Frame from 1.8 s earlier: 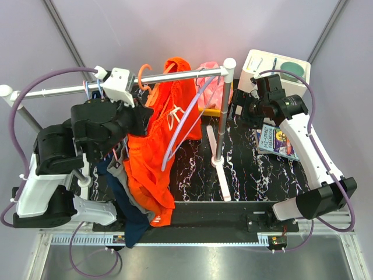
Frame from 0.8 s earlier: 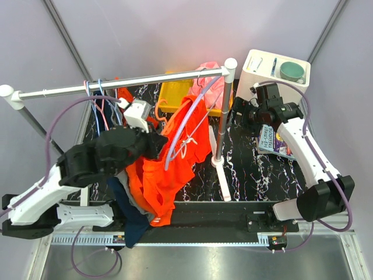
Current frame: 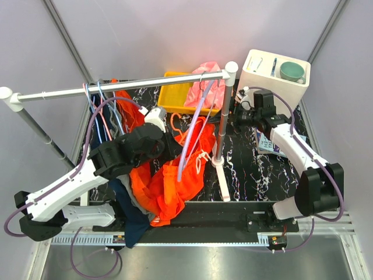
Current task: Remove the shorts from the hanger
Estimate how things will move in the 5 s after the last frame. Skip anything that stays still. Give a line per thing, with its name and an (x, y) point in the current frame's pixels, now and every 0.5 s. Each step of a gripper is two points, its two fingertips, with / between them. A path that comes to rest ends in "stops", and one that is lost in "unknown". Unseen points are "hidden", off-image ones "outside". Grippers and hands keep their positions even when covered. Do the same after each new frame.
orange plastic hanger: (182, 145) (184, 145) (186, 146) (189, 147) (191, 146) (191, 142) (187, 136) (178, 131) (176, 131) (164, 141) (150, 146)
lavender hanger: (196, 124) (198, 119) (200, 119) (207, 119) (210, 119) (209, 117) (212, 118) (208, 116) (213, 113) (211, 113) (207, 112)
robot's left gripper: (181, 149)/(182, 149) (183, 148)/(185, 148) (186, 150)/(187, 150) (188, 150)/(190, 150) (190, 149)/(191, 149) (188, 146)/(189, 147) (185, 143)/(186, 143) (177, 135)/(178, 135) (180, 131)/(181, 131) (168, 138)/(169, 138) (154, 146)/(155, 145)
robot's right gripper: (209, 122)/(217, 132) (203, 124)/(212, 131) (205, 129)/(211, 134) (209, 132)/(209, 132) (217, 129)/(217, 129) (226, 126)/(226, 126) (224, 137)/(224, 137) (212, 132)/(212, 132) (206, 127)/(206, 127) (222, 115)/(222, 115) (223, 113)/(223, 113)

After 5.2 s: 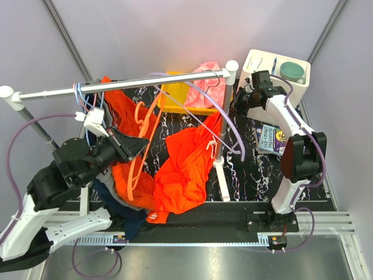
orange shorts with white drawstring: (185, 169) (185, 169) (185, 169) (185, 169) (185, 169) (185, 169) (185, 169) (185, 169) (190, 163) (228, 110) (246, 113)
orange plastic hanger: (144, 141) (134, 135) (141, 106) (163, 103) (181, 101) (192, 100) (190, 103) (184, 104) (181, 114) (191, 115) (193, 116)
lavender hanger: (203, 110) (223, 115) (218, 114) (213, 118) (205, 113) (203, 110) (203, 114) (215, 118) (219, 116) stops
robot's left gripper: (147, 139)/(148, 139) (137, 135)/(138, 135) (144, 111)/(145, 111) (167, 103)/(169, 102) (185, 99)/(186, 99) (195, 100)/(196, 100) (192, 105)/(193, 105) (182, 114)/(192, 112) (175, 124)/(191, 126) (167, 124)/(182, 131) (165, 121)/(181, 129)
robot's right gripper: (223, 114)/(223, 114) (223, 117)/(223, 117) (223, 116)/(223, 116) (224, 116)/(224, 116) (224, 116)/(224, 116) (224, 116)/(224, 116) (224, 116)/(224, 116) (224, 117)/(224, 117) (231, 104)/(231, 104) (262, 54)/(262, 54) (267, 45)/(267, 45)

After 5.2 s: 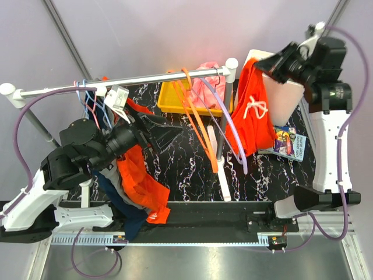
orange shorts with white drawstring: (252, 115) (242, 136) (238, 145) (237, 145) (232, 145) (229, 140) (230, 112) (215, 86) (204, 75) (203, 86) (202, 90)
orange plastic hanger: (194, 117) (197, 114) (198, 112) (192, 111) (192, 116) (189, 114) (193, 115) (193, 113) (195, 113) (195, 110) (196, 109)
robot's left gripper: (166, 119)/(182, 128) (167, 118)/(183, 127) (163, 116)/(180, 126) (160, 113)/(176, 125) (158, 115)/(174, 128) (152, 113)/(167, 127) (148, 107)/(164, 121) (141, 99)/(159, 111) (133, 94)/(157, 104) (135, 90)/(163, 103) (134, 91)/(161, 104)
robot's right gripper: (255, 65)/(255, 65) (242, 125)/(245, 128) (241, 139)/(256, 152) (233, 151)/(248, 164) (230, 154)/(240, 162) (235, 146)/(237, 148) (229, 99)/(232, 101) (214, 72)/(215, 74) (208, 65)/(209, 67) (200, 82)/(207, 85) (202, 85)/(218, 90)

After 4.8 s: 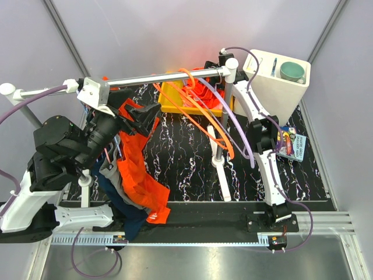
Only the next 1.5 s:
robot's left gripper: (133, 91)/(160, 103) (136, 94)/(161, 107) (135, 103)/(158, 113) (141, 116)/(161, 125)
robot's right gripper: (199, 82)/(214, 87) (204, 80)/(221, 86) (211, 90)/(229, 97) (228, 117)/(247, 126)

